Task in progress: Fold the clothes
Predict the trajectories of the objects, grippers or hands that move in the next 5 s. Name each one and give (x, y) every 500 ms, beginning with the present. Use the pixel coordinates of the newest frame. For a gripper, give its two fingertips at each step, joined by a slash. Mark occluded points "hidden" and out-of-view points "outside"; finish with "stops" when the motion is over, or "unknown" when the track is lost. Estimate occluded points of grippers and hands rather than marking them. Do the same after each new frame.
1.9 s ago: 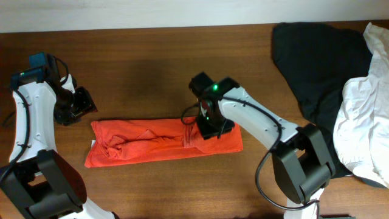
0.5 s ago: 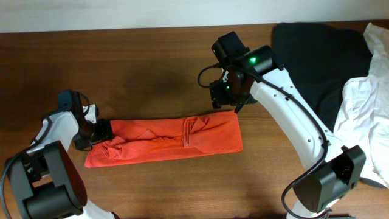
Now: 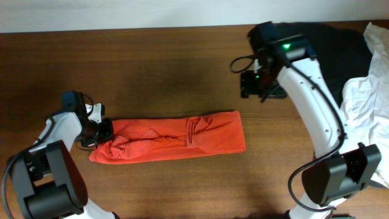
red T-shirt with white logo: (170, 139) (141, 131) (142, 129) (151, 130) stops
robot's left gripper: (109, 135)/(109, 135) (57, 111)/(57, 111) (142, 97)/(142, 97) (157, 115)/(157, 115) (162, 113)/(173, 114) (132, 79)/(151, 76) (119, 108)/(135, 101) (121, 112)/(137, 106) (121, 112)/(137, 106) (119, 106)/(138, 101) (123, 102)/(140, 105)
robot's right gripper: (247, 94)/(270, 95) (268, 93)/(291, 96) (268, 94)/(291, 97) (268, 94)/(292, 96) (268, 94)/(292, 96) (243, 89)/(263, 88) (159, 123)/(175, 109) (161, 132)/(162, 131) (196, 137)/(212, 127) (189, 125)/(205, 116) (200, 120)/(216, 112)

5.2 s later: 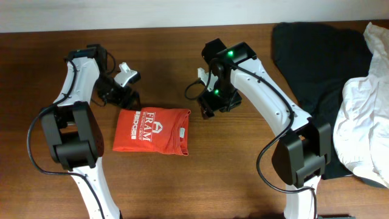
red T-shirt with white logo: (152, 131) (153, 131) (132, 95) (75, 93) (55, 100) (44, 109) (47, 105) (50, 101) (52, 99) (51, 100) (48, 102)
robot's left gripper: (125, 102)/(140, 108) (129, 113)/(136, 116) (106, 91)/(107, 90) (47, 109)/(48, 108) (26, 130)/(26, 128) (29, 139)/(29, 120) (29, 118)/(37, 99) (55, 83)/(71, 69) (60, 104)/(75, 91) (66, 119)/(81, 107) (53, 122)/(71, 111)

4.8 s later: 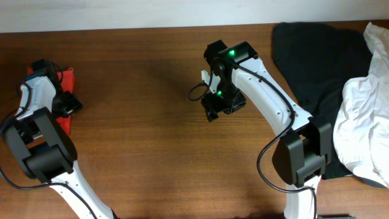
robot's left gripper: (58, 122)/(75, 111) (61, 103)/(80, 93) (122, 105)/(145, 106) (115, 121)/(140, 120) (98, 119)/(128, 119) (89, 140)/(126, 140) stops
robot's right gripper: (210, 120)/(226, 113) (207, 118)/(226, 110) (235, 89)/(261, 91) (252, 106)/(280, 110) (262, 87)/(296, 84) (274, 127)/(309, 124) (280, 135)/(316, 132) (282, 127)/(320, 123) (289, 126)/(327, 125) (281, 131)/(315, 130) (278, 132)/(311, 131)

